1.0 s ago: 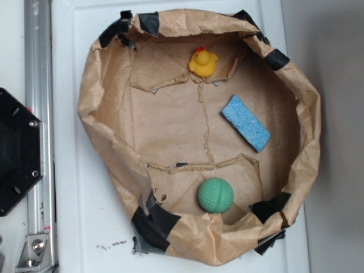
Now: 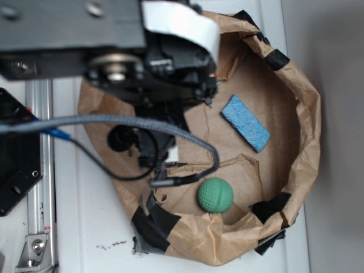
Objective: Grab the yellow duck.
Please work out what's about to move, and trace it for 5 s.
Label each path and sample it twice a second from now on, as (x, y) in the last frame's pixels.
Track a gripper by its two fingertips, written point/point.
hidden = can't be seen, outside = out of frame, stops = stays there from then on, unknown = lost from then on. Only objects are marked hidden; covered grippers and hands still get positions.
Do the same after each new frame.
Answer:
yellow rubber duck: hidden hidden (203, 63) (203, 63) (203, 63) (203, 66) (203, 69) hidden (177, 101) (172, 106) hidden
blue sponge: (245, 123) (245, 123) (245, 123) (245, 123) (245, 123) (253, 119) (263, 119) (269, 128) stops
black robot gripper: (164, 166)/(158, 94) (183, 152)/(161, 89) (202, 138)/(165, 84) (209, 125)/(168, 75) (209, 119)/(170, 68) (225, 111)/(193, 58) (247, 104)/(223, 48) (251, 107)/(233, 51) (223, 125)/(209, 67) (198, 124)/(176, 68) (183, 131)/(160, 75)

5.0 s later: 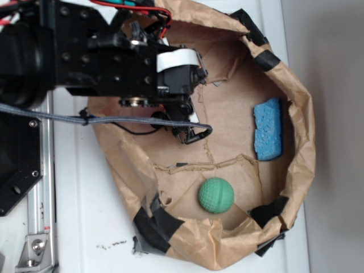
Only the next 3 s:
black robot gripper: (183, 131)/(160, 75) (170, 154)/(149, 97) (172, 164)/(150, 106) (175, 160)/(155, 103) (184, 155)/(169, 100) (182, 150)/(165, 94) (181, 145)/(162, 88)

